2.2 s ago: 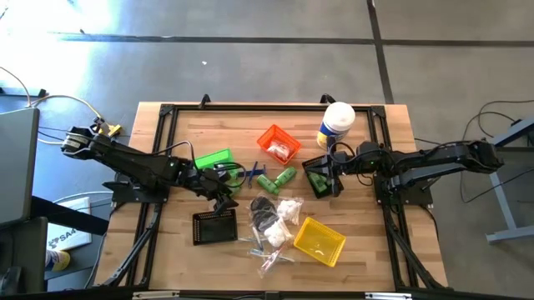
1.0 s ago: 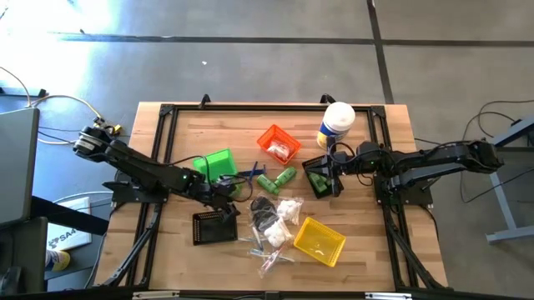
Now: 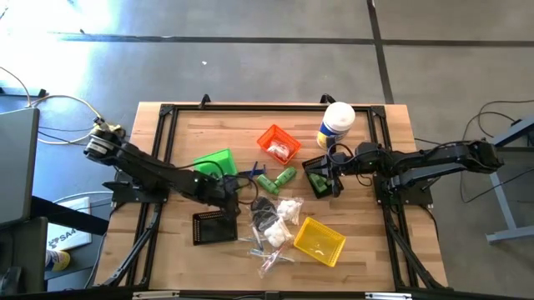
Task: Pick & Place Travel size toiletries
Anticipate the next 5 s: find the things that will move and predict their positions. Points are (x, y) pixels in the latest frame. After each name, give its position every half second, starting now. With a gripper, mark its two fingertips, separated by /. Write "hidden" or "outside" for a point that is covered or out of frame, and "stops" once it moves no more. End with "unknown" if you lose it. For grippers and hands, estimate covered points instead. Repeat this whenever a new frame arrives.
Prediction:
robot's left gripper: (231, 192)/(238, 203) (228, 191)/(236, 202) (232, 195)/(240, 207) (237, 192)/(243, 205) (242, 183)/(245, 198) (245, 183)/(249, 197) (248, 191)/(251, 206) (253, 192)/(257, 207) (253, 199)/(254, 214) (245, 193)/(243, 209) (231, 178)/(231, 193)

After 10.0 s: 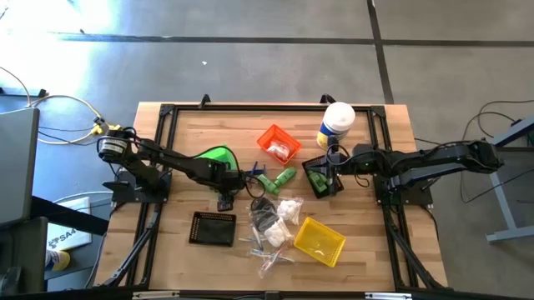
small green bottle: hidden hidden hidden (237, 193) (253, 182) (262, 170) (267, 163) (271, 157) (273, 152) (267, 154) (261, 157)
robot's left gripper: (232, 185)/(233, 198) (232, 187)/(233, 196) (235, 187)/(236, 196) (238, 191)/(239, 199) (252, 181)/(252, 190) (265, 165)/(265, 174) (270, 159)/(269, 168) (275, 155)/(274, 164) (278, 147)/(278, 157) (271, 152)/(270, 162) (267, 152)/(266, 162)
robot's right gripper: (307, 167)/(307, 167) (307, 168)/(307, 168) (307, 176)/(307, 176) (307, 173)/(307, 173) (307, 173)/(307, 173) (307, 175)/(307, 175) (307, 174)/(307, 174) (304, 167)/(304, 167) (297, 159)/(297, 159) (288, 161)/(288, 161) (275, 161)/(276, 158)

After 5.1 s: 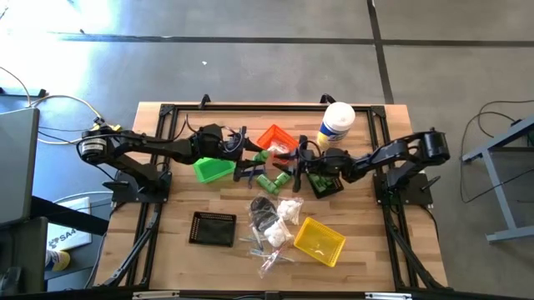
small green bottle: (260, 157) (260, 159) (261, 159) (262, 159) (262, 159) (264, 160) (274, 162) (297, 166) (316, 172) (320, 173) (315, 175)
robot's left gripper: (267, 152)/(266, 162) (267, 154)/(266, 164) (267, 154)/(266, 164) (267, 154)/(266, 164) (267, 154)/(266, 164) (267, 152)/(266, 163) (267, 146)/(266, 161) stops
robot's right gripper: (274, 164)/(275, 157) (269, 166)/(272, 150) (261, 167)/(263, 151) (262, 162)/(263, 153) (262, 160)/(263, 155) (262, 161)/(263, 156) (271, 157)/(272, 152) (300, 158)/(302, 154) (318, 170)/(320, 167) (320, 175)/(325, 170) (313, 165)/(317, 158)

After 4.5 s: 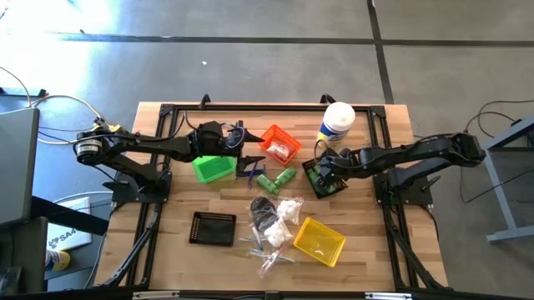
robot's left gripper: (265, 141)/(266, 157) (265, 142)/(266, 157) (265, 142)/(266, 157) (266, 168)/(267, 184) (263, 190)/(263, 206) (257, 204)/(258, 220) (250, 214)/(252, 230) (253, 235)/(255, 252) (255, 244)/(255, 257) (254, 248)/(254, 260) (254, 249)/(254, 261)
robot's right gripper: (320, 175)/(325, 170) (313, 165)/(317, 158) (299, 149)/(301, 145) (299, 153)/(299, 152) (298, 154)/(298, 154) (299, 155)/(299, 155) (299, 157)/(299, 156) (300, 163)/(300, 163) (301, 170)/(301, 169) stops

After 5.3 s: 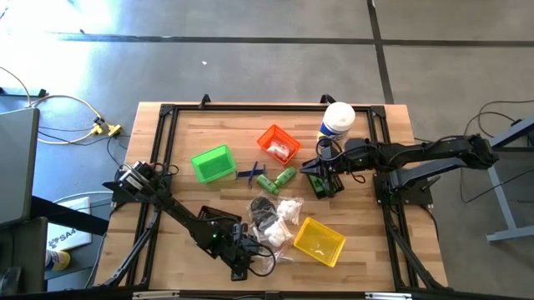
wrapped light blue toothbrush: (272, 257) (271, 256) (271, 253) (267, 246) (266, 229) (271, 202) (275, 173) (279, 161) stops
wrapped pink toothbrush: (272, 259) (272, 259) (273, 256) (272, 246) (275, 244) (278, 248) stops
robot's left gripper: (254, 249)/(254, 261) (254, 251)/(254, 260) (256, 254)/(256, 259) (248, 247)/(248, 252) (246, 231)/(246, 236) (252, 198)/(251, 203) (256, 171)/(255, 176) (263, 159)/(263, 164) (267, 167)/(266, 172) stops

